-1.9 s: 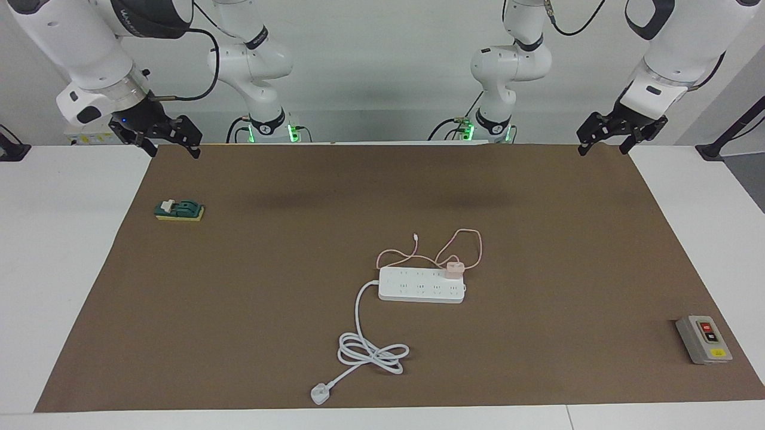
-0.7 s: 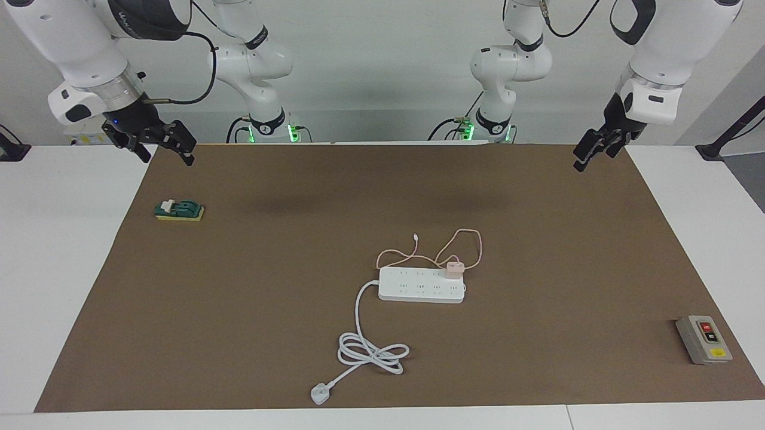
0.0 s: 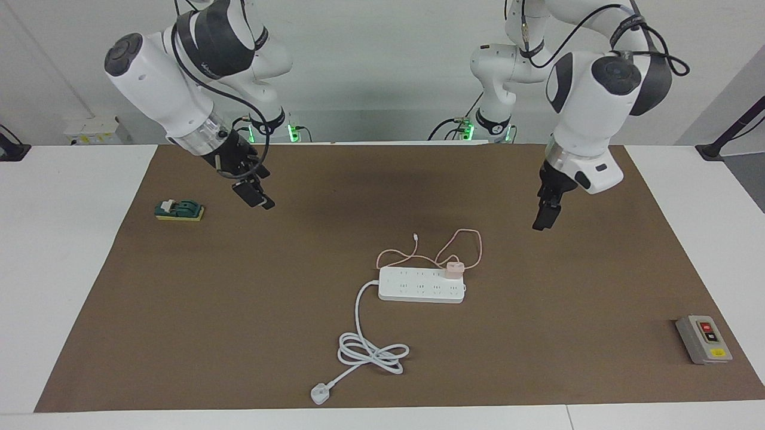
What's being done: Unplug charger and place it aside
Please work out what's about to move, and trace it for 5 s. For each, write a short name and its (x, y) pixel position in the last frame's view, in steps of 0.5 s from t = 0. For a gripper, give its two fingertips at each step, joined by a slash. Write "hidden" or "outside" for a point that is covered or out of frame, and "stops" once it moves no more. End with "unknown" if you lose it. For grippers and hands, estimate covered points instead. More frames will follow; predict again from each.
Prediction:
robot's left gripper: (538, 229)/(541, 199) (508, 260)/(502, 227) (480, 274)/(474, 241) (474, 283)/(468, 250) (458, 285)/(455, 254) (457, 284)/(454, 254) (457, 284)/(454, 253) (456, 281)/(453, 256) (453, 277)/(452, 267) stops
robot's right gripper: (269, 178)/(273, 206) (347, 203)/(345, 234) (366, 234)/(366, 265) (382, 241)/(386, 271) (389, 254)/(394, 283) (390, 262)/(393, 291) (389, 264)/(394, 292) (390, 268)/(395, 296) stops

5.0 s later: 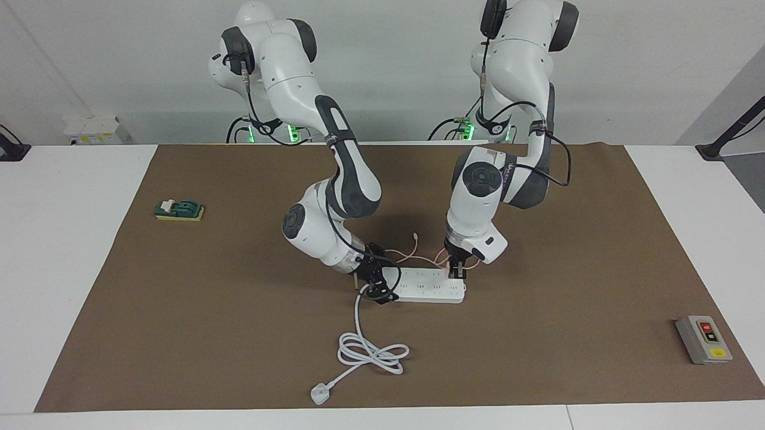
pink charger: (454, 270) (455, 268) (476, 248) (494, 251) (531, 250) (565, 227) (565, 206) (547, 197) (543, 195) stops
robot's left gripper: (453, 277)/(452, 267) (453, 276)/(452, 266) (473, 251)/(472, 241) (491, 256)/(491, 245) (530, 255)/(535, 246) (561, 229)/(570, 224) (558, 204)/(568, 204) (540, 195)/(549, 196) (538, 193)/(547, 194) stops
robot's right gripper: (392, 269)/(396, 297) (392, 269)/(396, 297) (392, 269)/(396, 297) (392, 269)/(396, 298) (392, 267)/(396, 296) (347, 259)/(354, 288) (297, 217)/(313, 240) (247, 200)/(275, 216) (190, 181)/(227, 187) (182, 156)/(225, 159) (182, 167)/(225, 168)

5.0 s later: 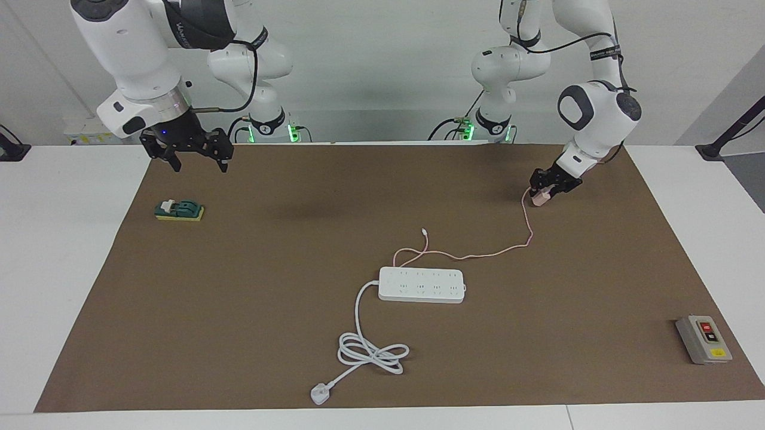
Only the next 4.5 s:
robot's left gripper: (533, 196)/(547, 197) (535, 195)/(560, 198) (557, 185)/(585, 188) (582, 172)/(612, 171) (591, 152)/(624, 147) (598, 156)/(632, 152) (588, 165)/(624, 162) (583, 166)/(620, 163) stops
robot's right gripper: (181, 168)/(224, 168) (187, 168)/(230, 168) (173, 168)/(217, 170) (146, 161)/(188, 165) (134, 163)/(176, 163) (135, 171)/(177, 172) (143, 174)/(185, 175) stops

